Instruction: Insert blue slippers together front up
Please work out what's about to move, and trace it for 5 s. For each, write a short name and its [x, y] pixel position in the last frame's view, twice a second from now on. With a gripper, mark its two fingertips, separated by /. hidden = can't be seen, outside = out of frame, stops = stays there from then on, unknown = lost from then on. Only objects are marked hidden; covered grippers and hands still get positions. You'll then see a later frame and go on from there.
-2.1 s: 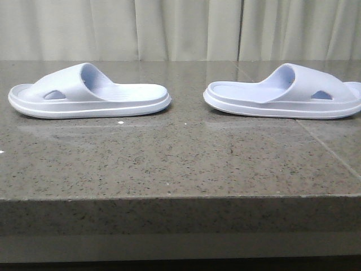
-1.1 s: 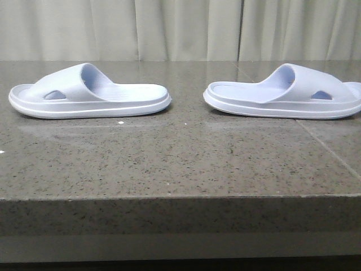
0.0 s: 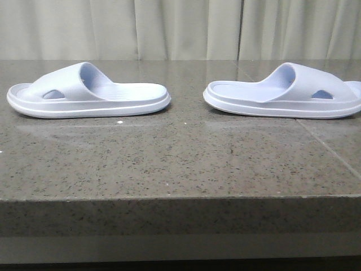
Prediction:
pale blue slipper: [89, 96] [89, 96] [89, 96] [89, 96] [89, 96] [89, 96] [89, 96] [89, 96] [89, 95] [94, 88] [96, 61]
left gripper: outside outside outside outside outside outside outside [19, 78]/[3, 97] [35, 86]/[18, 107] [44, 80]/[29, 106] outside

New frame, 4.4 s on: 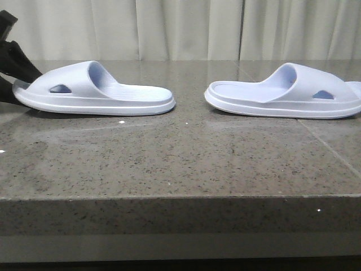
pale blue slipper: [93, 93] [96, 66] [99, 40] [102, 17] [103, 11] stops
pale blue slipper: [288, 95] [288, 95] [288, 95] [288, 95] [288, 95] [288, 95] [288, 95] [288, 95] [288, 95] [280, 95] [262, 94]
right gripper: outside outside outside outside outside outside outside [350, 80]/[360, 102] [346, 86]/[360, 105] [332, 81]/[349, 100] [312, 78]/[328, 93]

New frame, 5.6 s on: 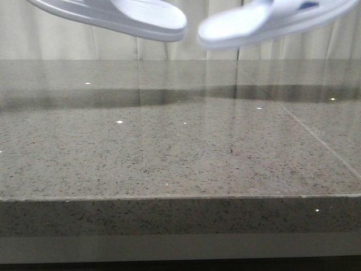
pale blue slipper: [105, 9] [110, 0] [123, 0] hidden hidden [142, 0] [150, 0] [164, 0] [159, 3] [153, 7] [145, 36]
pale blue slipper: [279, 15] hidden hidden hidden hidden hidden hidden hidden hidden [199, 2] [194, 30]
right gripper: outside outside outside outside outside outside outside outside outside [296, 0]/[305, 2] [315, 0]/[324, 2]

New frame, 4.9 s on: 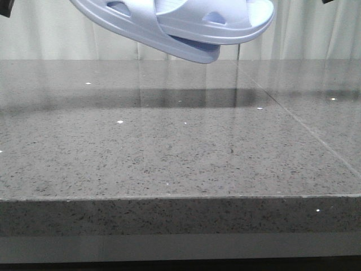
pale blue slipper: [144, 23] [148, 79] [143, 96] [143, 99] stops
pale blue slipper: [194, 19] [193, 65] [184, 74] stops
left gripper: outside [96, 58]/[85, 69] [92, 82]/[76, 103] [46, 58]/[32, 72] outside outside outside outside outside outside outside

